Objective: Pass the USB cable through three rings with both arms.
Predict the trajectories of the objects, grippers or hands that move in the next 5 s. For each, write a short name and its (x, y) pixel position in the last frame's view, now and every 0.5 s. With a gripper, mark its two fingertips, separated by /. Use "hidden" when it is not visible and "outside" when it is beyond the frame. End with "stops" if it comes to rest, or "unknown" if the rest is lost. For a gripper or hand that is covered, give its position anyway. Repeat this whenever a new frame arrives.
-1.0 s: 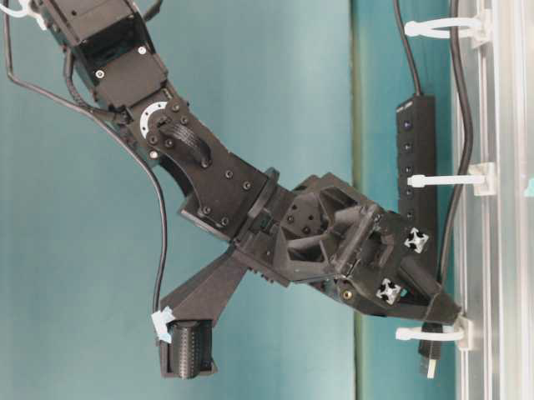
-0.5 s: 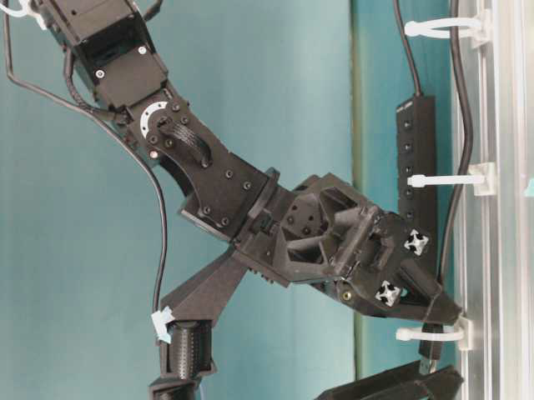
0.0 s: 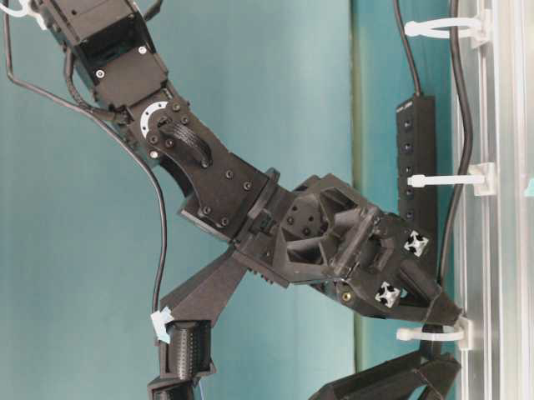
black USB cable: (456, 193) (456, 193) (456, 193) (456, 194) (455, 200) (462, 205) (468, 209) (468, 211) (468, 213) (468, 216) (468, 218)
left gripper: (459, 316)/(451, 317) (459, 315)/(451, 317) (459, 315)/(451, 317) (468, 318)/(445, 313) (480, 309)/(431, 292) (472, 304)/(434, 292) (453, 292)/(427, 286) (422, 265)/(396, 262) (392, 238)/(365, 238) (333, 202)/(302, 206) (274, 150)/(246, 163)
right gripper: (456, 360)/(424, 352) (452, 357)/(427, 352) (448, 353)/(430, 351) (447, 352)/(431, 351) (453, 360)/(435, 359) outside outside outside outside outside outside

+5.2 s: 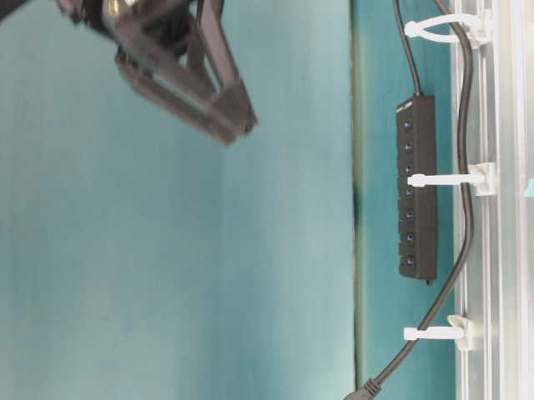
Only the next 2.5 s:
left gripper: (255, 125)/(229, 143) (254, 100)/(229, 123) stops

